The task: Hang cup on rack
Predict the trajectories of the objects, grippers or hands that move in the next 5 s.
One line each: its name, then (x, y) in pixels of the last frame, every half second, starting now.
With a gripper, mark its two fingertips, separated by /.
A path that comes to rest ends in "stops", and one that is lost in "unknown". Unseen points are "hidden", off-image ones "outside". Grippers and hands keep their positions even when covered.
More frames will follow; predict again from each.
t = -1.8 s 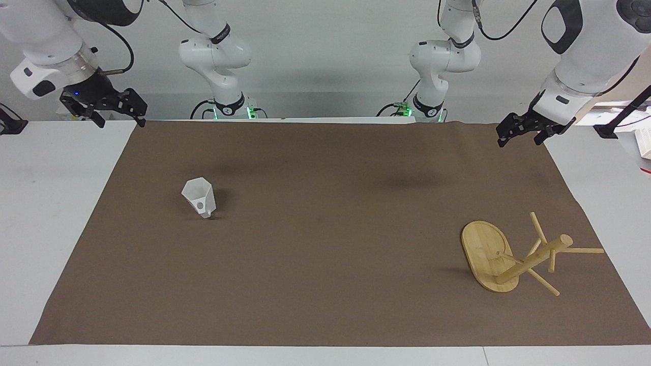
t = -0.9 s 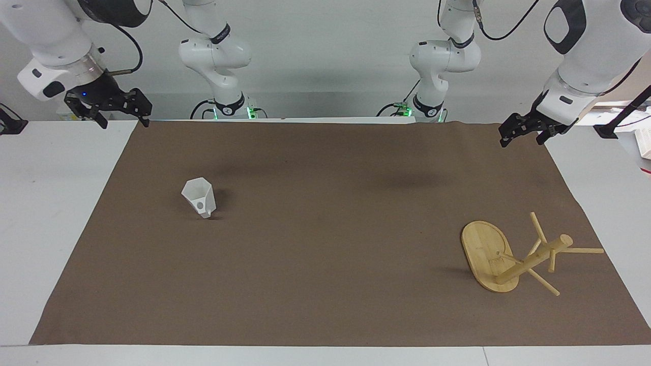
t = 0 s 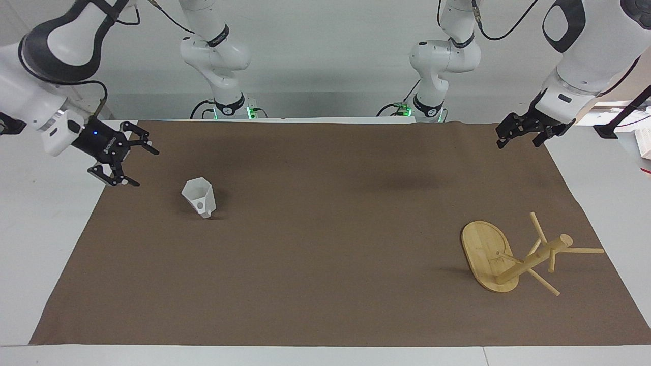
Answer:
white faceted cup: (199, 196) (199, 196) (199, 196) (200, 197) (201, 197) (227, 203) (307, 202) (358, 192) (380, 185) stops
robot's left gripper: (502, 145)/(536, 143) (503, 145)/(537, 143) (503, 145)/(537, 143) (503, 145)/(537, 143) (503, 145)/(537, 143) (503, 145)/(537, 143) (503, 149)/(537, 147) (439, 165)/(473, 163) (403, 173)/(436, 170) (396, 175)/(428, 172) (380, 180)/(410, 177)
robot's right gripper: (138, 184)/(157, 154) (165, 206)/(174, 180) (188, 214)/(193, 191) (205, 213)/(207, 191) (211, 211)/(212, 191) (235, 217)/(236, 199) (319, 220)/(320, 197) (379, 203)/(379, 182) stops

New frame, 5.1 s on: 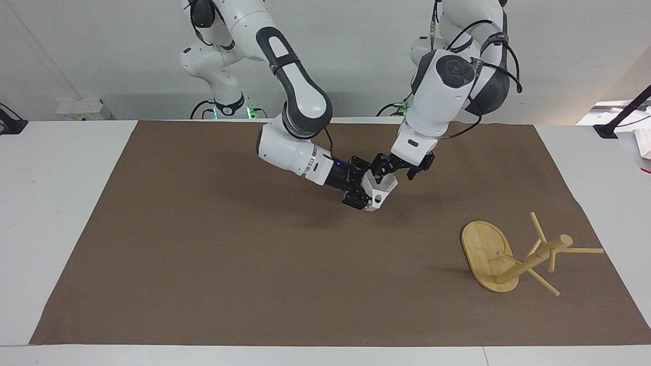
white faceted cup: (378, 187) (378, 187) (378, 187) (377, 187) (378, 187) (383, 190) (393, 193) (412, 199) (433, 226) (442, 241) (472, 241)
robot's left gripper: (379, 182)/(409, 178) (386, 187)/(413, 181) (384, 188)/(409, 181) (386, 188)/(398, 183) (390, 186)/(392, 186) (396, 188)/(397, 188) (407, 192)/(408, 191) (425, 196)/(426, 196) (454, 222)/(455, 221) (458, 238)/(459, 237) (486, 233)/(487, 232)
robot's right gripper: (381, 203)/(383, 182) (381, 203)/(383, 182) (381, 203)/(383, 182) (380, 204)/(382, 183) (381, 204)/(383, 183) (376, 208)/(379, 182) (305, 221)/(307, 194) (181, 205)/(193, 175) (123, 176)/(155, 153) (121, 132)/(158, 129) (116, 132)/(152, 131)

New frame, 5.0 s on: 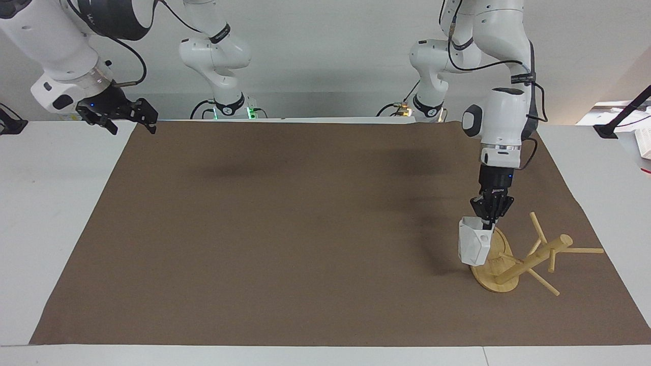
white faceted cup: (475, 241) (484, 246) (485, 251) (493, 255) (503, 255) (504, 270) (501, 261) stops
robot's left gripper: (488, 233)/(490, 233) (495, 237)/(496, 236) (494, 240)/(494, 240) (503, 244)/(503, 243) (512, 244)/(513, 243) (520, 249)/(531, 242) (511, 215)/(527, 206) (507, 178)/(533, 169) (511, 152)/(540, 146) (513, 142)/(545, 137) (513, 143)/(545, 138)

